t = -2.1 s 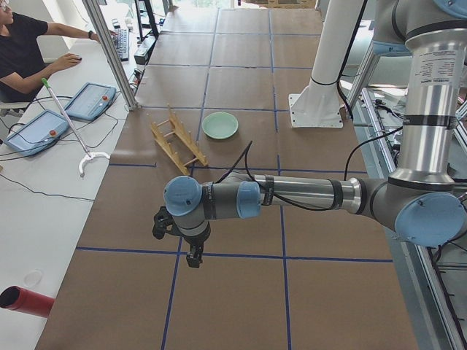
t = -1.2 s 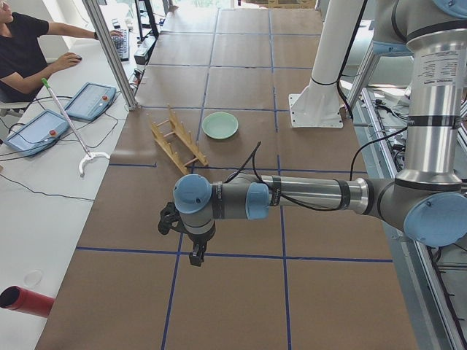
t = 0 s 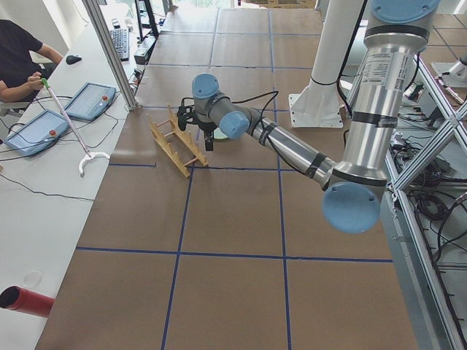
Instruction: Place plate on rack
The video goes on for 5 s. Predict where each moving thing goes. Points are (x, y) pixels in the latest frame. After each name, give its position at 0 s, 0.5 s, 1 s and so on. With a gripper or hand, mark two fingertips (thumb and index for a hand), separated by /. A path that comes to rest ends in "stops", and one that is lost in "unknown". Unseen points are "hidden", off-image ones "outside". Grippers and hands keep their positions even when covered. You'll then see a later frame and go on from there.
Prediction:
light green plate: (220, 125) (220, 125) (220, 125) (220, 125) (220, 125) (218, 122) (214, 112) (208, 101) (191, 87) (174, 77) (167, 86)
human hand on the left: (40, 77)/(43, 82) (43, 79)/(47, 85) (45, 81)/(52, 89) (44, 81)/(51, 89) (42, 80)/(49, 89) (45, 75)/(52, 84) (59, 65)/(66, 70) (70, 56)/(77, 58) stops
robot's left gripper: (209, 152)/(209, 132) (223, 117)/(219, 103) (222, 113)/(220, 102) (218, 116)/(218, 106) (219, 119)/(219, 110) (221, 119)/(221, 113) (221, 113)/(221, 113) (205, 80)/(205, 80) (187, 61)/(187, 61) (170, 56)/(170, 56) (165, 68)/(165, 67)

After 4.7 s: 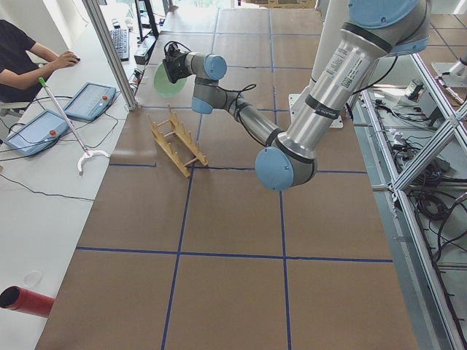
light green plate: (170, 79) (165, 90) (161, 101) (158, 103) (155, 102) (155, 99) (157, 105) (158, 110) (160, 114) stops
robot's left gripper: (167, 60)/(167, 59) (164, 72)/(164, 71) (160, 83)/(160, 82) (157, 86)/(157, 85) (155, 81)/(155, 81) (155, 81)/(155, 80) (157, 86)/(157, 85) (158, 93)/(158, 93) (160, 97)/(160, 96) (161, 98)/(160, 92) (166, 103)/(163, 83)

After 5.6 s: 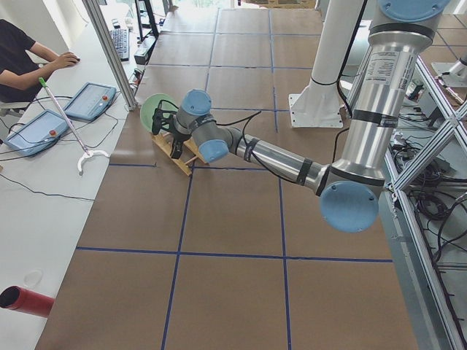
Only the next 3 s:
human hand on the left: (72, 56)/(80, 58) (59, 56)/(65, 59) (46, 56)/(52, 60) (43, 66)/(49, 73) (40, 76)/(46, 85) stops
human hand on the right: (62, 60)/(67, 61) (59, 62)/(63, 64) (57, 63)/(60, 66) stops
robot's left gripper: (172, 153)/(174, 132) (176, 207)/(185, 186) (185, 248)/(196, 223) (216, 267)/(221, 240) (221, 258)/(226, 230) stops

